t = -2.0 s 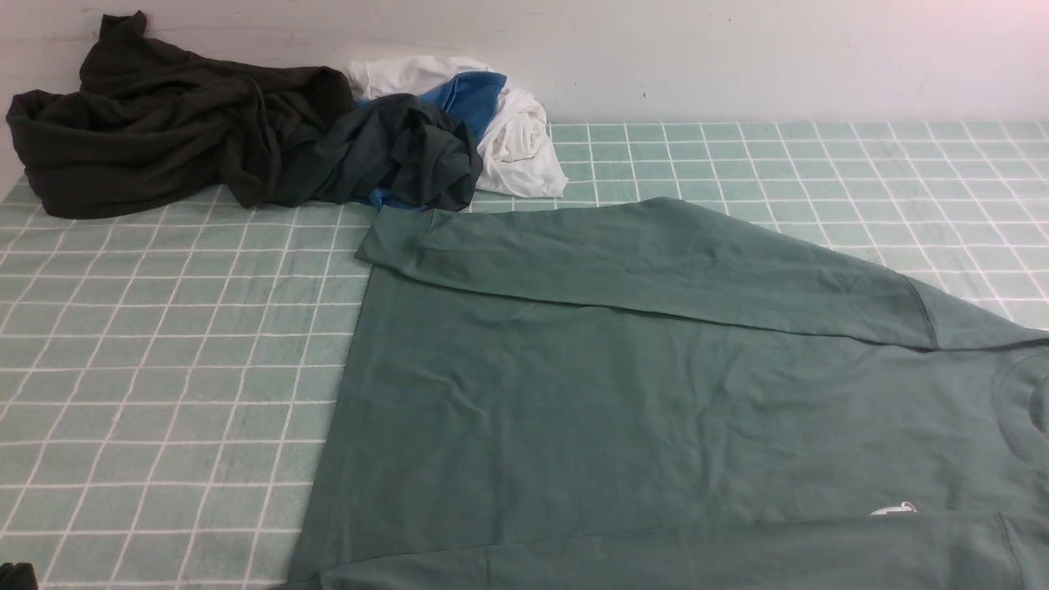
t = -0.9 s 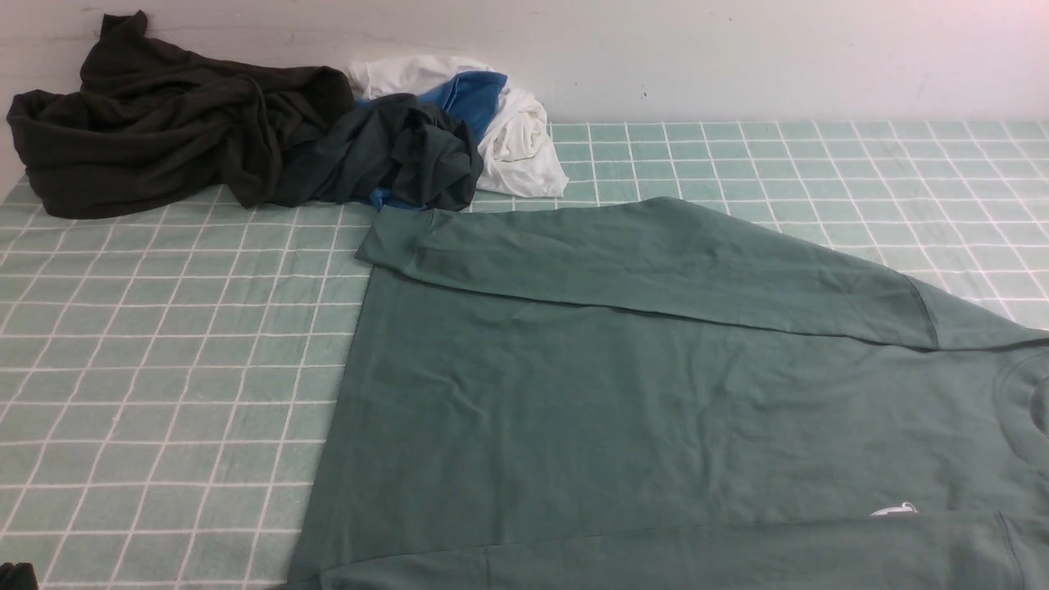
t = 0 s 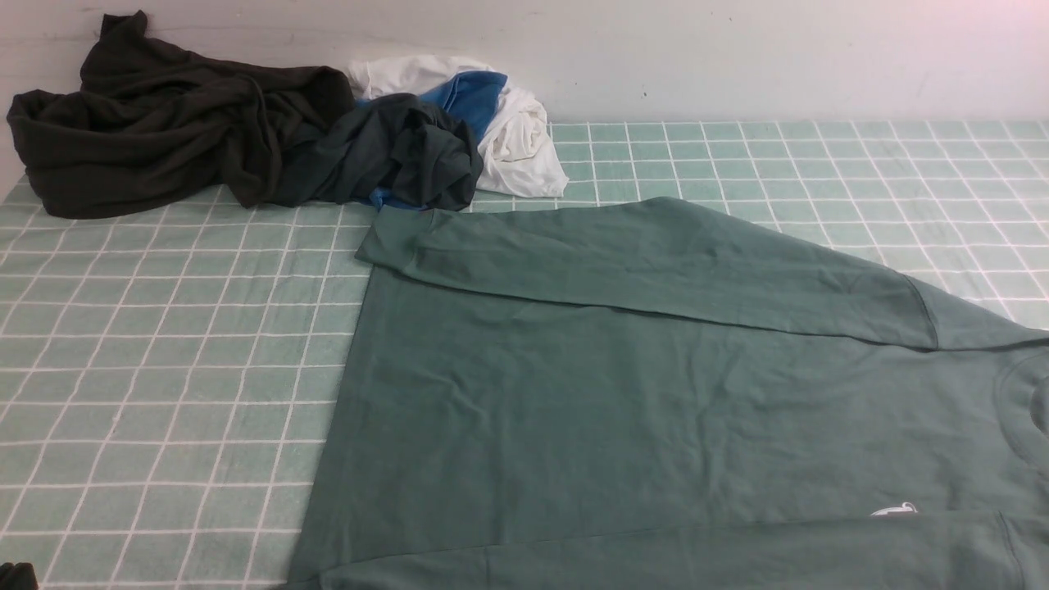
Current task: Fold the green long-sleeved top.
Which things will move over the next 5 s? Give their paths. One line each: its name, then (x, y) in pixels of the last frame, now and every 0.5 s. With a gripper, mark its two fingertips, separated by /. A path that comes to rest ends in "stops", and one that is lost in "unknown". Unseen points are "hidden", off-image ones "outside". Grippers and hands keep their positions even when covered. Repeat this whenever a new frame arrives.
robot's left gripper: (28, 584)/(28, 584) (74, 576)/(74, 576) (106, 558)/(106, 558) (114, 460)/(114, 460) (209, 568)/(216, 579) (316, 577)/outside (343, 566)/outside (344, 568)/outside (389, 507)/(389, 508) (460, 278)/(461, 279) (481, 278)/(482, 279)
robot's right gripper: outside outside outside outside (902, 578)/(902, 578) outside (913, 588)/(913, 588) (911, 584)/(911, 584) (910, 563)/(910, 563) (1015, 499)/(1015, 499) outside

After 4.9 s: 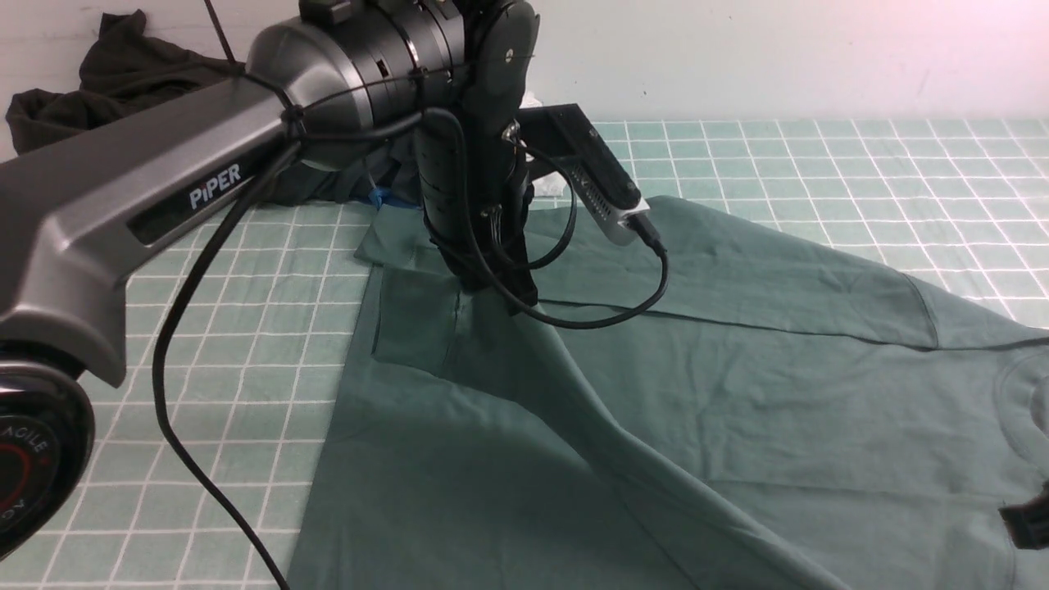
robot's left gripper: (481, 278)/(482, 279) (484, 278)/(484, 279) (492, 283)/(493, 284) (492, 283)/(493, 284) (493, 317)/(494, 318) (477, 282)/(479, 286) (460, 232)/(491, 262) (347, 224)/(395, 231) (356, 249)/(396, 249) (374, 216)/(376, 216) (517, 54)/(519, 54)
robot's right gripper: outside (1029, 502)/outside (987, 515)/(1034, 520) (1018, 520)/(1020, 520) outside outside outside outside outside outside outside

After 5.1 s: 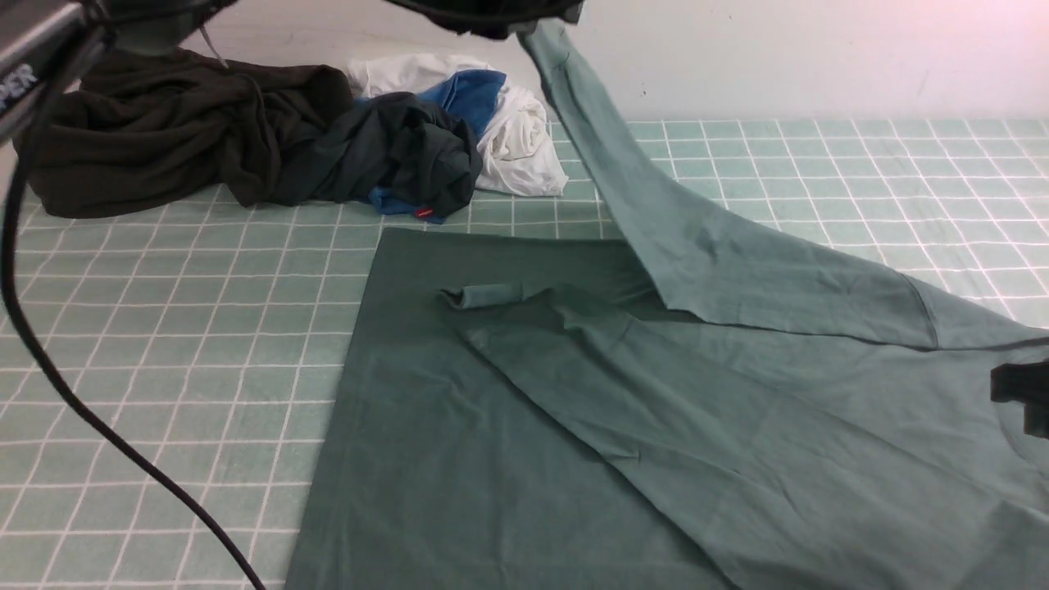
green long-sleeved top: (672, 411) (669, 420) (669, 426) (669, 429) (669, 429) (669, 429) (669, 429) (666, 432) (650, 442) stops
robot's left gripper: outside/(545, 0) (408, 151)/(413, 152) (325, 406)/(369, 422) outside outside outside outside outside outside stops
robot's right gripper: (1042, 421)/outside (1034, 392)/outside (1002, 405)/(1047, 407) (926, 562)/(961, 530) (946, 561)/(980, 525) (946, 562)/(979, 525) (946, 562)/(979, 525) (955, 553)/(988, 515) outside outside outside

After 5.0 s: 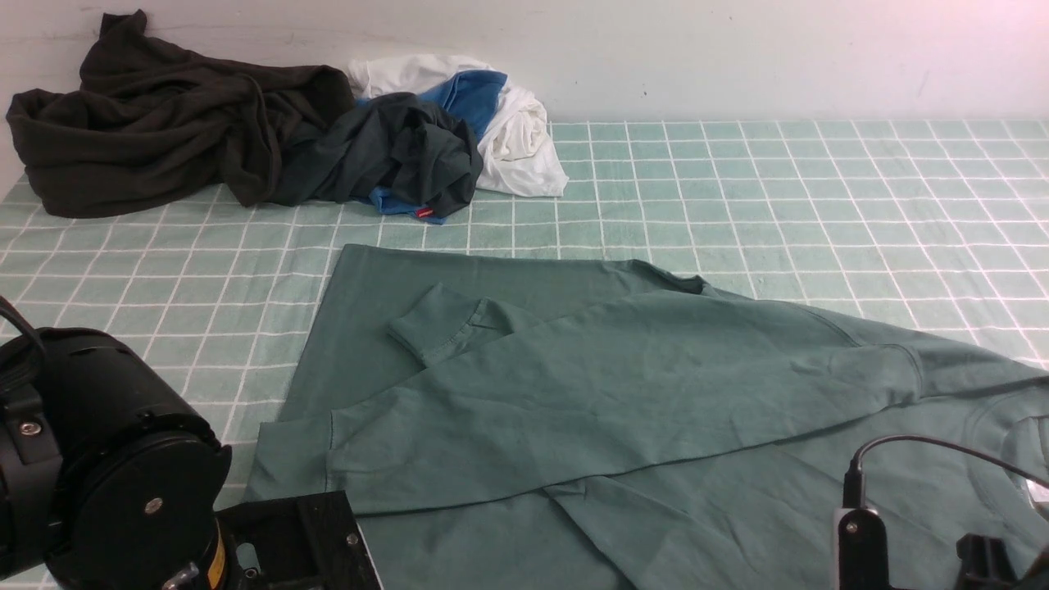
green long-sleeved top: (646, 444) (646, 444) (613, 398) (646, 380) (646, 382) (646, 382) (645, 376) (643, 371) stops
robot's left gripper: outside outside (244, 311)/(246, 314) (296, 239)/(298, 242) (329, 298)/(351, 328) (346, 334)/(354, 348) (335, 300)/(335, 300) (326, 254)/(326, 254) (340, 238)/(341, 238) (357, 279)/(378, 306) (359, 311)/(360, 313)
robot's right gripper: outside outside (897, 311)/(898, 309) (847, 264)/(848, 262) (842, 272)/(843, 271) (841, 272)/(842, 270) (841, 272)/(842, 271) (844, 262)/(845, 261) (834, 266)/(835, 265) stops

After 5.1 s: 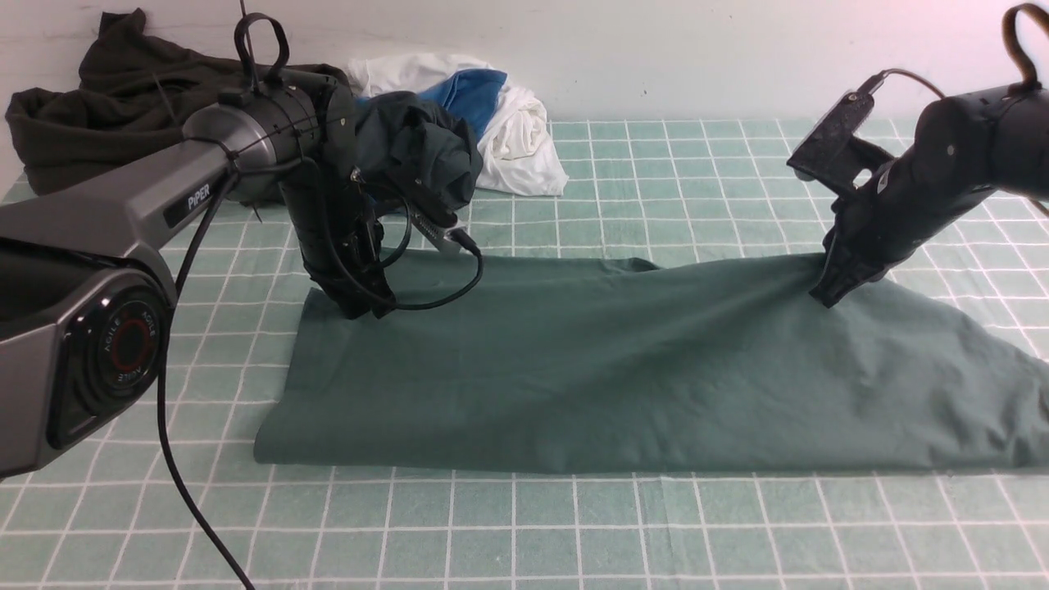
green long-sleeved top: (643, 367) (644, 345) (645, 346) (645, 348) (646, 351) (652, 339) (658, 327) (642, 325) (593, 339) (544, 352) (544, 352)
robot's left gripper: (357, 309)/(357, 309) (361, 199)/(361, 199) (358, 207)/(380, 222) (385, 203)/(389, 205) (350, 387)/(350, 387) (349, 387)/(349, 387) (275, 220)/(275, 220) (104, 60)/(104, 60) outside (40, 336)/(40, 336) (16, 359)/(16, 359)
robot's right gripper: (834, 269)/(835, 268) (843, 249)/(844, 248) (841, 242)/(872, 223) (973, 216)/(1029, 209) (1041, 393)/outside (1032, 417)/outside outside (614, 126)/(616, 125) (366, 312)/(379, 303) (481, 303)/(522, 277) (491, 274)/(533, 246)

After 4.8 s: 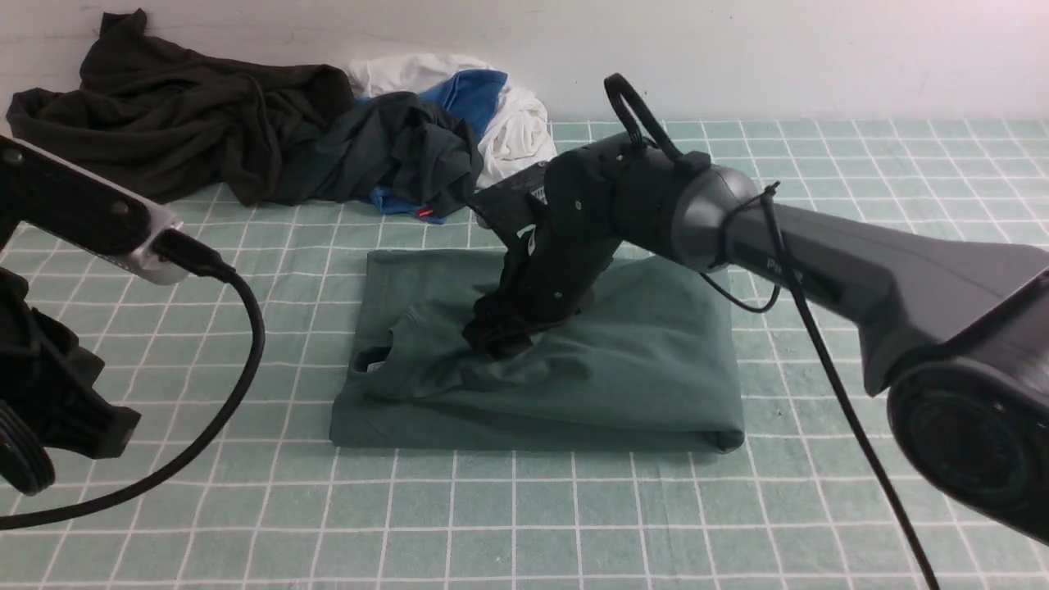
robot's left gripper: (78, 371)/(78, 371) outside outside outside outside outside outside outside outside outside (24, 583)/(24, 583)
robot's right gripper: (490, 350)/(529, 326) (565, 148)/(608, 120) (783, 245)/(786, 243) (963, 241)/(963, 241) (956, 308)/(956, 308) outside outside stops

